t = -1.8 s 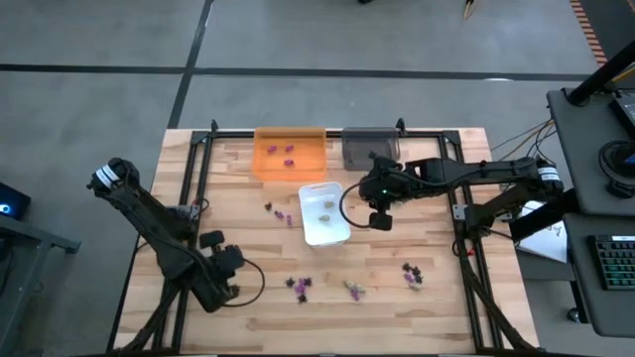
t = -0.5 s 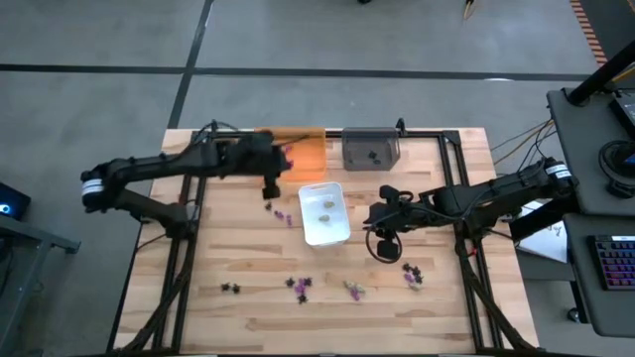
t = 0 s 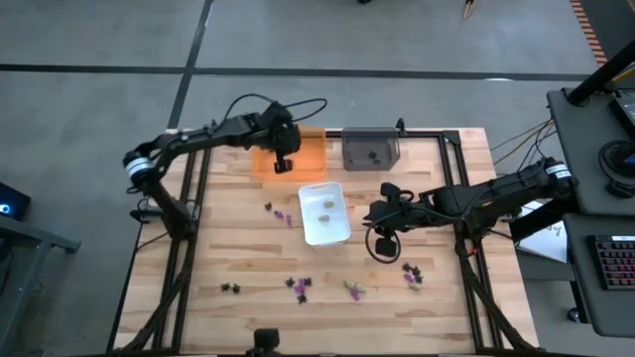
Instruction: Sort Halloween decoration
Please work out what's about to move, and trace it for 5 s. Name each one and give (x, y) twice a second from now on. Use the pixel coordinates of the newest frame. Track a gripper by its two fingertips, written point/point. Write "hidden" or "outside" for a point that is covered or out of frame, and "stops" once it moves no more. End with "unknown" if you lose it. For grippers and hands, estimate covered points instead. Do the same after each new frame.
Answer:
robot's left gripper: (294, 149)/(294, 149) (288, 151)/(288, 151) (290, 151)/(290, 155) (289, 147)/(290, 154) (305, 148)/(306, 153) (317, 177)/(317, 183) (312, 210)/(312, 217) (296, 223)/(296, 231) stops
robot's right gripper: (364, 223)/(364, 220) (364, 223)/(364, 220) (364, 221)/(364, 218) (364, 221)/(364, 218) (364, 222)/(365, 219) (363, 236)/(364, 233) (363, 259)/(364, 256) (363, 276)/(364, 273) (364, 285)/(365, 282) (369, 293)/(369, 282) (363, 294)/(363, 283)

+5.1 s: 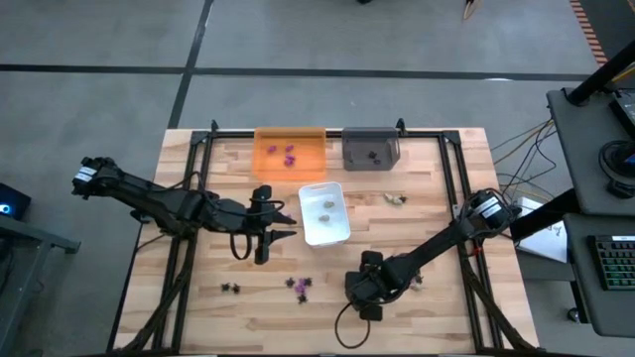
robot's left gripper: (296, 224)/(297, 232) (297, 224)/(297, 232) (297, 224)/(297, 232) (298, 223)/(298, 231) (298, 223)/(298, 231) (298, 223)/(298, 232) (297, 220)/(298, 228) (296, 221)/(296, 228) (294, 221)/(294, 229) (279, 224)/(278, 231) (276, 219)/(274, 224)
robot's right gripper: (362, 294)/(362, 283) (363, 289)/(364, 284) (365, 286)/(366, 284) (360, 261)/(360, 259) (338, 219)/(338, 218) (321, 207)/(321, 206) (320, 209)/(321, 201) (336, 217)/(336, 209) (348, 246)/(348, 240) (350, 269)/(349, 264) (349, 270)/(348, 264)

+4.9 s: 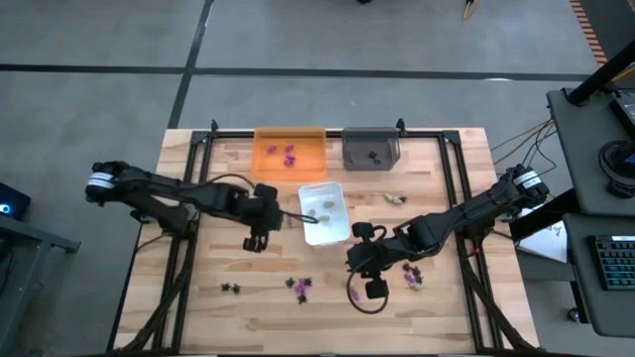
robot's left gripper: (276, 222)/(274, 227) (274, 214)/(272, 218) (278, 209)/(276, 215) (279, 210)/(276, 218) (277, 214)/(276, 216) (275, 213)/(275, 213) (286, 190)/(286, 191) (283, 151)/(283, 151) (275, 152)/(275, 152) (275, 149)/(276, 155) (281, 150)/(281, 156)

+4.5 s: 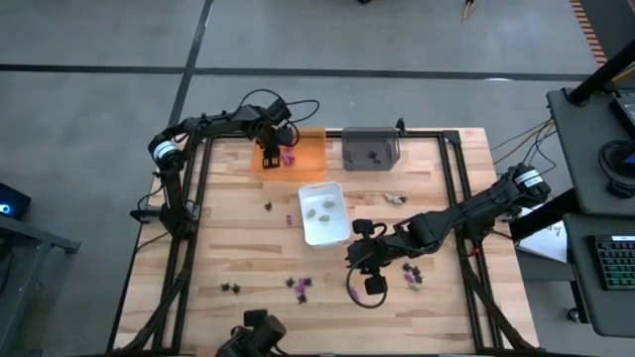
robot's left gripper: (275, 149)/(276, 155) (281, 150)/(281, 156) (288, 164)/(288, 169) (285, 189)/(286, 195) (276, 201)/(277, 206) (268, 204)/(270, 214) (266, 200)/(270, 210) (267, 201)/(271, 210) (267, 204)/(267, 205) (273, 205)/(273, 205) (289, 209)/(289, 209)
robot's right gripper: (348, 266)/(347, 260) (348, 265)/(347, 259) (348, 264)/(347, 260) (343, 265)/(342, 261) (356, 248)/(355, 244) (360, 236)/(360, 232) (358, 238)/(358, 234) (358, 238)/(358, 234) (358, 238)/(358, 234) (358, 238)/(358, 234) (345, 242)/(345, 238)

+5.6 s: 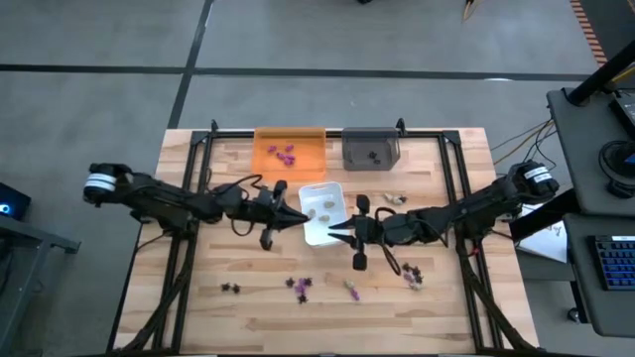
black spider decoration: (310, 219) (326, 227) (327, 226) (328, 225) (328, 224) (328, 225) (329, 219) (339, 189) hidden hidden hidden
robot's left gripper: (308, 220)/(308, 220) (325, 228)/(325, 228) (325, 226)/(325, 226) (327, 224)/(327, 224) (327, 225)/(327, 225) (327, 225)/(327, 225) (328, 222)/(326, 230) (324, 226)/(322, 236) stops
robot's right gripper: (329, 233)/(329, 229) (329, 232)/(330, 224) (327, 233)/(329, 222) (326, 231)/(327, 221) (326, 228)/(326, 223) (326, 226)/(326, 225) (327, 225)/(327, 225) (336, 196)/(336, 196) (364, 150)/(364, 150) stops

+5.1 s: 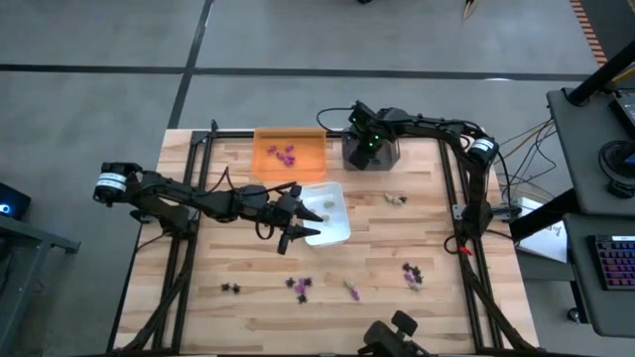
robot's left gripper: (322, 222)/(321, 232) (316, 218)/(317, 227) (292, 223)/(295, 230) (284, 214)/(289, 219) (284, 217)/(289, 221) (287, 216)/(292, 220) (286, 216)/(288, 218) (286, 218)/(286, 218) (278, 215)/(278, 215) (278, 196)/(278, 196) (291, 149)/(291, 149)
robot's right gripper: (362, 153)/(364, 151) (361, 151)/(365, 146) (360, 159)/(363, 154) (359, 194)/(362, 189) (358, 201)/(360, 196) stops

